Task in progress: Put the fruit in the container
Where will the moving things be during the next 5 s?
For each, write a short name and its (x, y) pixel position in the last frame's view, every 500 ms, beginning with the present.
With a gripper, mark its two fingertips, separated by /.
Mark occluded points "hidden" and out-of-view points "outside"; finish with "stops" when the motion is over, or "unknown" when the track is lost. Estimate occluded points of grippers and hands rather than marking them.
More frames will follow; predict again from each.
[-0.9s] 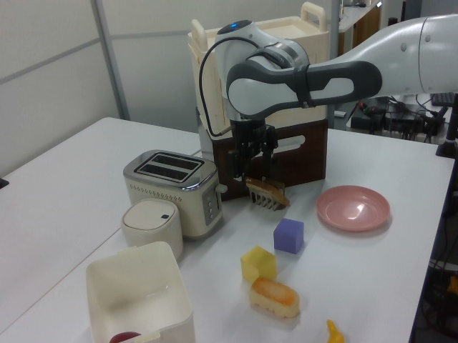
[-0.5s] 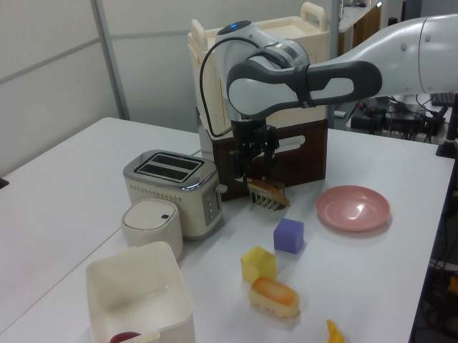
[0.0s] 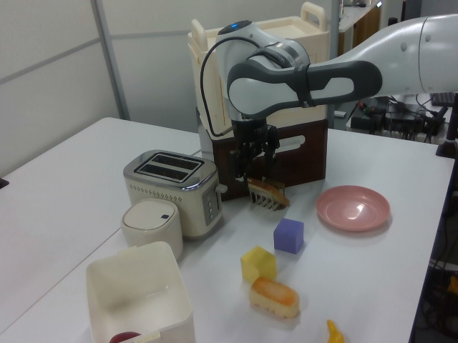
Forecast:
yellow banana: (335, 335) (335, 335) (335, 335) (335, 335) (335, 335) (335, 335) (335, 335) (335, 335) (335, 335) (336, 336) (293, 298)
gripper: (270, 168)/(246, 187) (270, 169)/(246, 187) (272, 176)/(248, 195) (277, 193)/(255, 214) (281, 209)/(260, 231) (288, 217)/(271, 241) (285, 236)/(285, 263) (296, 298)/(311, 331) (309, 338)/outside outside (301, 339)/outside

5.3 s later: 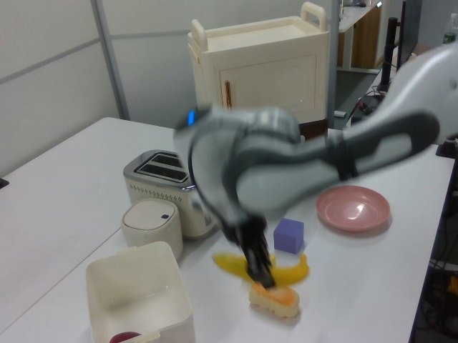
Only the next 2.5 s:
yellow banana: (262, 272) (205, 270) (176, 279) (153, 307) stops
gripper: (271, 278)/(273, 290) (200, 257)/(187, 265) (172, 263)/(148, 267) (174, 265)/(129, 275) (210, 235)/(173, 256) (258, 178)/(234, 199)

